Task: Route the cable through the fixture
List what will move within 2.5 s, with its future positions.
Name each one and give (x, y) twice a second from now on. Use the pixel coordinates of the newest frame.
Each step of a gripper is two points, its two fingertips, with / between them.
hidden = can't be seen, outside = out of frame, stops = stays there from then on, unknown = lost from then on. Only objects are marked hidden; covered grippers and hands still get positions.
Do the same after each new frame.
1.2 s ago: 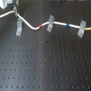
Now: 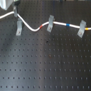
white cable with colored bands: (43, 25) (43, 24) (44, 24) (45, 23) stops
robot gripper: (15, 16)/(16, 14) (13, 17)/(13, 15) (11, 21)/(12, 18) (11, 26)/(11, 23) (11, 28)/(11, 25) (10, 31)/(11, 28)

